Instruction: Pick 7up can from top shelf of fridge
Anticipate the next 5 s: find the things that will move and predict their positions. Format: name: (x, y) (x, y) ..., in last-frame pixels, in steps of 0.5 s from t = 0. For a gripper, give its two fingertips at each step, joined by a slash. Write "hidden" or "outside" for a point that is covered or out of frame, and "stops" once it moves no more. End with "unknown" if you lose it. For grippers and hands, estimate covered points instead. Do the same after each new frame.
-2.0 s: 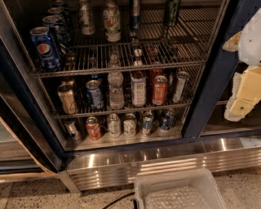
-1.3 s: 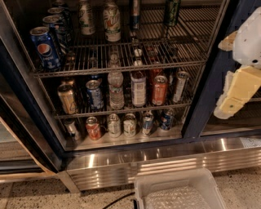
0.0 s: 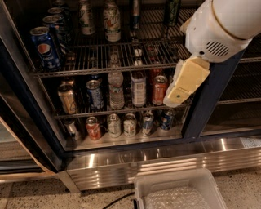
robot gripper with yellow fingers: (166, 104)/(181, 29) (152, 104)/(169, 33) (135, 99)/(155, 33) (127, 93)/(151, 33) (127, 89)/(155, 33) (124, 84)/(153, 31) (117, 76)/(148, 27) (110, 67)/(141, 21) (103, 62)/(133, 18) (91, 62)/(120, 16) (84, 62)/(114, 15)

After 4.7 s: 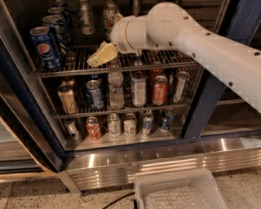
robot gripper with yellow fingers: (88, 63)/(116, 16) (82, 62)/(113, 15) (78, 60)/(112, 16) (74, 58)/(111, 17) (73, 56)/(107, 19) (74, 53)/(102, 22) (76, 51)/(99, 25) (76, 49)/(99, 24) (78, 45)/(103, 22) (75, 41)/(98, 19) (70, 39)/(93, 18)

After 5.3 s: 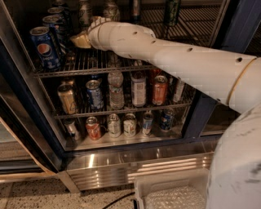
robot gripper with yellow fingers: (71, 39)/(93, 18) (72, 37)/(93, 18) (70, 35)/(91, 17) (70, 33)/(91, 17) (71, 31)/(90, 18) (70, 29)/(90, 18) (67, 26)/(89, 16) (67, 25)/(89, 16) (69, 25)/(90, 16) (71, 25)/(91, 15) (68, 26)/(95, 13)

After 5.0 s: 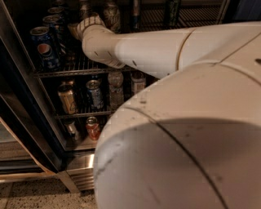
robot gripper with yellow fingers: (68, 26)/(95, 13) (67, 26)/(97, 12) (69, 23)/(96, 11) (72, 20)/(95, 9) (73, 18)/(92, 8) (73, 18)/(92, 8) (73, 18)/(91, 8) (74, 16)/(93, 8) (75, 15)/(95, 8) (75, 14)/(96, 8) (73, 12)/(96, 7)

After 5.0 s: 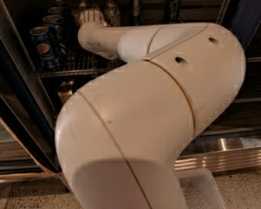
white and green 7up can: (86, 17) (87, 14) (87, 13) (86, 15) (85, 18) (92, 21) (95, 20) (96, 21) (103, 23) (106, 25) (104, 27)
robot gripper with yellow fingers: (73, 12)/(96, 7) (73, 9)/(96, 4) (74, 9)/(97, 4) (75, 10)/(96, 6) (74, 13)/(95, 9) (82, 17)/(102, 13) (83, 16)/(104, 13) (85, 16)/(107, 14) (91, 19)/(114, 16) (94, 20)/(118, 18) (92, 22)/(117, 20)

